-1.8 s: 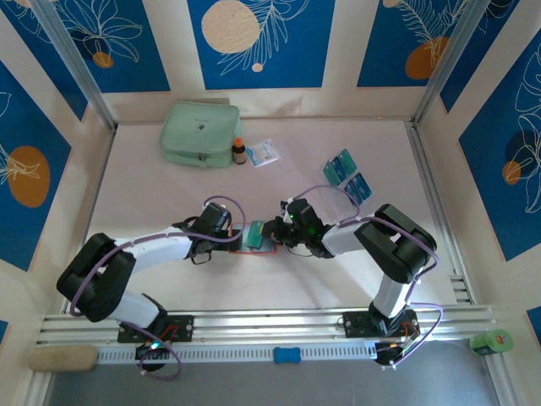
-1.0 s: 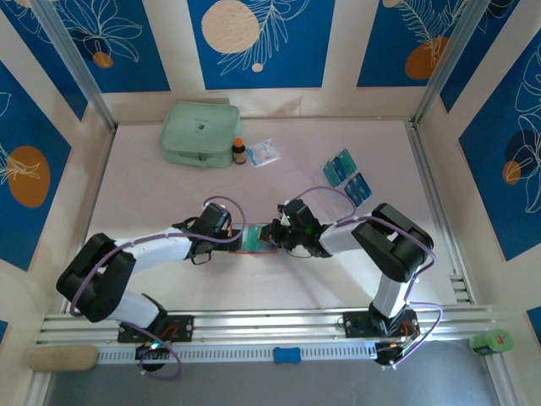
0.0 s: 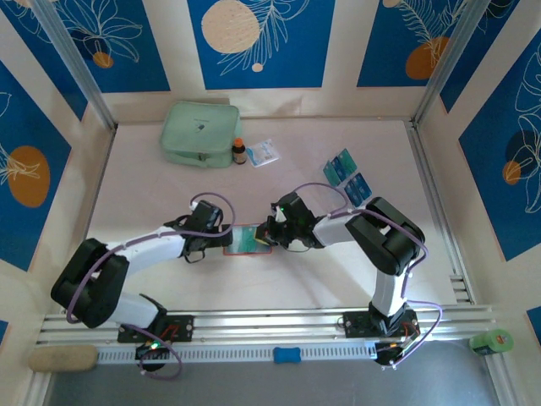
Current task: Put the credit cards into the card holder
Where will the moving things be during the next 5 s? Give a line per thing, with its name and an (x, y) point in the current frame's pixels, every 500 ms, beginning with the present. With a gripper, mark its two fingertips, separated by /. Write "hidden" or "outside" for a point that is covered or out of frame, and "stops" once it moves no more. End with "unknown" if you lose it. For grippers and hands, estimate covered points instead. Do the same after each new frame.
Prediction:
teal credit card: (247, 239) (246, 239) (244, 239) (242, 239) (239, 240) (237, 241) (236, 241) (234, 241) stops
robot's left gripper: (196, 237)/(224, 234) (194, 238)/(222, 234) (194, 238)/(222, 234) (194, 238)/(222, 234) (194, 238)/(222, 234) (195, 234)/(223, 229) (189, 243)/(217, 237) (189, 244)/(217, 237) (188, 244)/(217, 238) (190, 242)/(218, 236) (186, 245)/(214, 237)
robot's right gripper: (256, 236)/(256, 236) (254, 236)/(254, 236) (249, 235)/(255, 237) (250, 231)/(251, 231) (242, 237)/(243, 237) (245, 233)/(245, 233) (248, 236)/(248, 236) (245, 238)/(245, 238) stops

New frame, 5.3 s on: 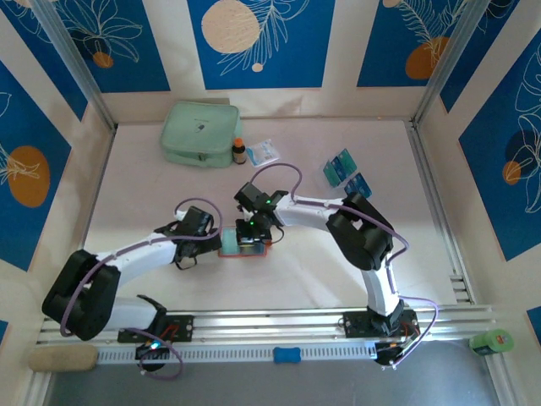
robot's left gripper: (183, 247)/(212, 240) (183, 247)/(212, 240) (183, 247)/(212, 240) (186, 240)/(215, 234) (192, 232)/(220, 226) (205, 235)/(233, 231) (211, 237)/(238, 235) (212, 238)/(240, 237) (214, 238)/(241, 238) (214, 239)/(236, 239) (214, 239)/(235, 239)
robot's right gripper: (243, 243)/(243, 243) (241, 243)/(241, 243) (239, 244)/(239, 244) (244, 226)/(244, 226) (258, 223)/(258, 223) (259, 227)/(259, 227) (259, 231)/(259, 231) (254, 233)/(255, 233) (252, 233)/(253, 233) (253, 233)/(253, 233) (252, 231)/(258, 232)

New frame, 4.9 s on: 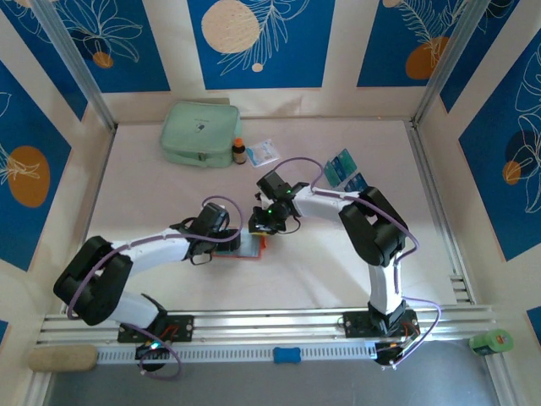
red card holder: (238, 243) (238, 243) (238, 243) (238, 243) (238, 243) (238, 243) (238, 243) (238, 243) (240, 243) (251, 242) (254, 242)
teal credit card: (225, 242) (225, 242) (225, 242) (225, 242) (225, 242) (225, 242) (225, 242) (225, 242) (227, 243) (238, 242) (242, 241)
robot's left gripper: (214, 239)/(235, 239) (214, 239)/(235, 240) (214, 239)/(236, 239) (204, 232)/(231, 231) (195, 229)/(223, 228) (195, 229)/(224, 227) (198, 234)/(227, 232) (202, 229)/(231, 227) (202, 228)/(231, 226) (202, 226)/(232, 224) (200, 218)/(230, 218)
robot's right gripper: (253, 232)/(258, 232) (250, 233)/(256, 234) (244, 231)/(250, 233) (230, 225)/(243, 229) (218, 226)/(231, 230) (218, 225)/(231, 230) (238, 216)/(252, 220) (258, 235)/(272, 236) (270, 239)/(270, 239) (284, 238)/(288, 239) (285, 207)/(305, 209)

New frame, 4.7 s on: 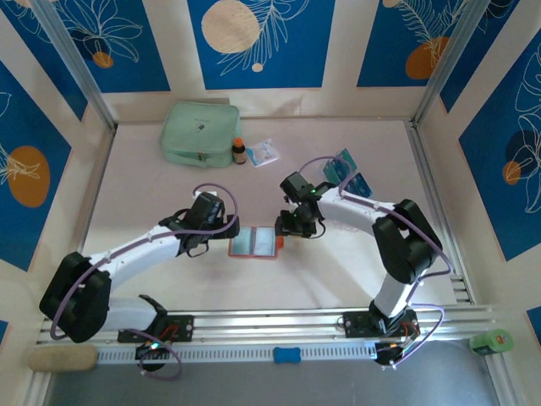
robot's left gripper: (202, 225)/(231, 223) (199, 212)/(229, 213) (188, 201)/(220, 201) (192, 194)/(224, 195) (188, 197)/(219, 198) (191, 198)/(222, 199) (193, 199)/(224, 200) stops
robot's right gripper: (282, 234)/(295, 235) (293, 193)/(321, 196) (320, 175)/(353, 177) (334, 172)/(361, 175) (330, 165)/(340, 165) (342, 170)/(350, 170) (353, 184)/(361, 184) (354, 189)/(363, 189) stops

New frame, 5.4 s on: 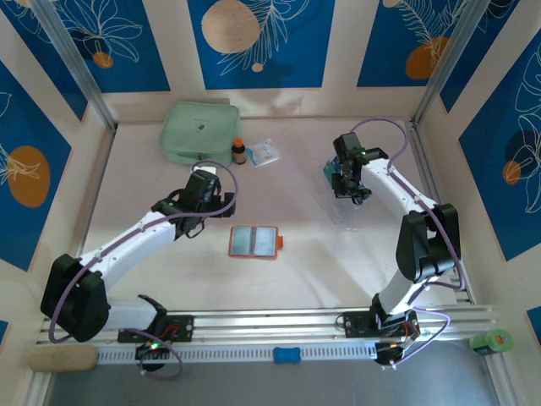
blue credit card: (353, 191) (354, 189) (354, 188) (351, 187) (339, 179) (302, 185) (263, 220) (259, 228) stops
robot's left gripper: (196, 198)/(227, 199) (197, 197)/(227, 198) (197, 197)/(227, 198) (197, 197)/(227, 198) (197, 197)/(228, 198) (199, 204)/(229, 206) (200, 221)/(230, 225) (206, 229)/(235, 234) (207, 231)/(235, 237) (204, 234)/(233, 239) (204, 235)/(232, 239)
robot's right gripper: (345, 194)/(351, 194) (348, 187)/(354, 186) (347, 193)/(352, 191) (349, 189)/(349, 189) (342, 177)/(342, 177) (306, 182)/(307, 182) (270, 217)/(270, 217) (264, 225)/(265, 225) stops

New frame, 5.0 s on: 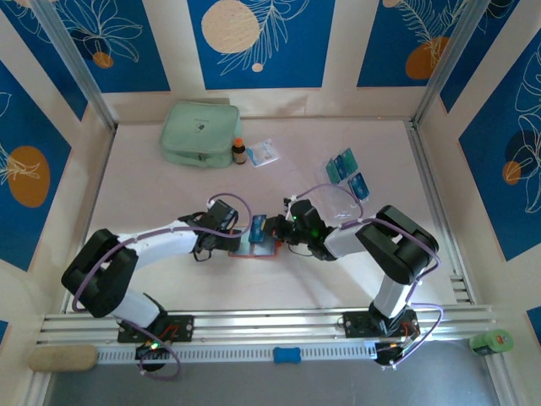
blue credit card: (257, 228) (259, 234) (257, 236) (256, 238) (256, 240) (256, 241) (254, 241) stops
robot's left gripper: (204, 235)/(232, 239) (203, 235)/(232, 239) (204, 235)/(232, 239) (204, 235)/(232, 239) (204, 235)/(233, 239) (204, 235)/(233, 239) (204, 235)/(233, 239) (204, 235)/(233, 239) (203, 228)/(233, 230) (192, 236)/(222, 235) (192, 240)/(222, 239)
robot's right gripper: (264, 226)/(264, 226) (266, 230)/(266, 230) (263, 232)/(263, 233) (262, 234)/(262, 234) (263, 237)/(263, 237) (263, 239)/(263, 239) (262, 240)/(263, 240) (259, 239)/(259, 239) (262, 235)/(270, 238) (260, 230)/(261, 230) (256, 238)/(256, 238)

